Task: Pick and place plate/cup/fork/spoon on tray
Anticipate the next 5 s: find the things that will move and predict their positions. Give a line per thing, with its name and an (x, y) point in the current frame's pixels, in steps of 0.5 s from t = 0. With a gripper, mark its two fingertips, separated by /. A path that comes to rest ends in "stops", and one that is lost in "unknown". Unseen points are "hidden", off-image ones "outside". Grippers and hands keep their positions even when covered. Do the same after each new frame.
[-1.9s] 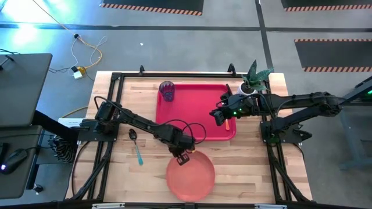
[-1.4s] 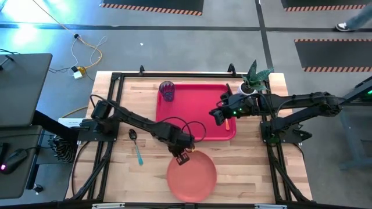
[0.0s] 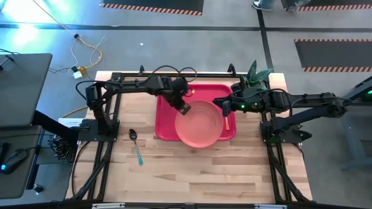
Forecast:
salmon pink plate: (199, 124) (197, 120) (198, 115) (199, 113) (197, 113) stops
robot's left gripper: (183, 108)/(183, 108) (181, 103)/(181, 103) (181, 103)/(181, 103) (177, 106)/(177, 106) (177, 108)/(177, 108) (174, 108)/(174, 108) (176, 109)/(176, 109) (173, 109)/(174, 109) (173, 110)/(175, 111) (172, 112)/(173, 113) (162, 119)/(164, 119)
robot's right gripper: (213, 101)/(214, 100) (214, 97)/(216, 96) (216, 87)/(218, 87) (215, 86)/(217, 84) (214, 89)/(216, 88) (214, 91)/(216, 89) stops

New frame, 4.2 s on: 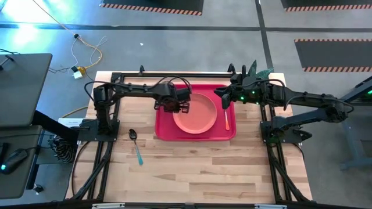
robot's left gripper: (174, 111)/(175, 111) (168, 114)/(170, 114) (157, 123)/(159, 124) (146, 137)/(148, 137) (140, 142)/(142, 142) (141, 148)/(142, 148) (135, 145)/(136, 145) stops

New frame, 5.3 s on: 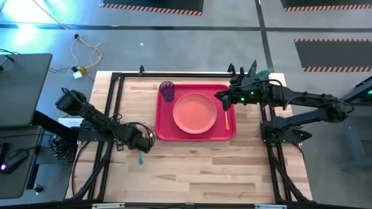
spoon with teal handle: (139, 146) (144, 146) (152, 147) (162, 148) (166, 150) (165, 150) (162, 149) (162, 147) (163, 146) (165, 144) (168, 141)
robot's left gripper: (138, 145)/(138, 145) (141, 145)/(141, 145) (153, 146)/(153, 146) (165, 148)/(165, 148) (170, 150)/(170, 150) (169, 151)/(169, 151) (165, 149)/(165, 149) (163, 147)/(163, 147) (164, 146)/(164, 146) (166, 145)/(166, 145) (170, 141)/(170, 141)
robot's right gripper: (215, 95)/(216, 94) (214, 96)/(216, 95) (213, 105)/(214, 104) (214, 118)/(215, 117) (211, 126)/(212, 125) (202, 125)/(203, 123) (193, 127)/(196, 126) (183, 134)/(186, 133) (182, 138)/(185, 138) (181, 139)/(184, 138) (181, 136)/(184, 135)

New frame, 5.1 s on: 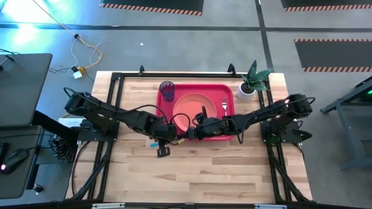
spoon with teal handle: (169, 140) (168, 140) (168, 139) (168, 139) (169, 138) (172, 138) (178, 134) (188, 122) (199, 105) (210, 93) (220, 96)
robot's left gripper: (171, 141)/(171, 141) (171, 141)/(171, 141) (171, 140)/(171, 141) (171, 140)/(171, 142) (172, 140)/(173, 145) (173, 140)/(174, 144) (170, 141)/(170, 145) (171, 136)/(171, 140) (172, 129)/(173, 132) (173, 124)/(174, 127) (173, 123)/(174, 126)
robot's right gripper: (181, 135)/(185, 135) (182, 134)/(184, 134) (184, 134)/(184, 134) (185, 134)/(185, 134) (186, 133)/(186, 133) (187, 132)/(187, 132) (188, 126)/(188, 126) (199, 108)/(199, 108) (209, 93)/(209, 93) (220, 79)/(220, 79) (226, 80)/(226, 80)

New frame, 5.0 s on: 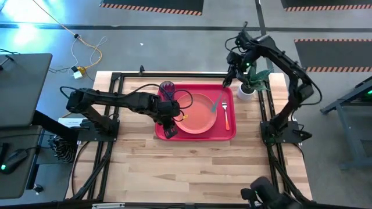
spoon with teal handle: (220, 96) (225, 102) (226, 108) (223, 110) (222, 112) (220, 113) stops
robot's right gripper: (226, 80)/(226, 80) (226, 87)/(226, 87) (225, 93)/(225, 93) (221, 95)/(221, 95) (219, 99)/(219, 99) (217, 101)/(217, 101) (216, 100)/(216, 100) stops

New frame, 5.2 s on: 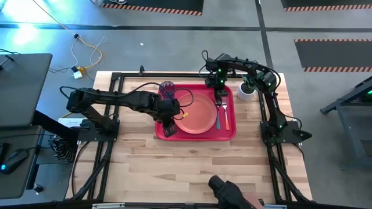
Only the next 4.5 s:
robot's left gripper: (172, 121)/(174, 124) (172, 121)/(174, 124) (172, 121)/(174, 124) (165, 120)/(167, 123) (158, 113)/(159, 117) (151, 112)/(152, 116) (146, 112)/(147, 116) stops
robot's right gripper: (216, 100)/(215, 99) (214, 99)/(213, 98) (208, 88)/(208, 87) (213, 98)/(213, 97) (207, 106)/(207, 105) (199, 113)/(199, 111) (202, 115)/(203, 113) (213, 115)/(214, 113) (225, 118)/(226, 117) (221, 117)/(223, 116)

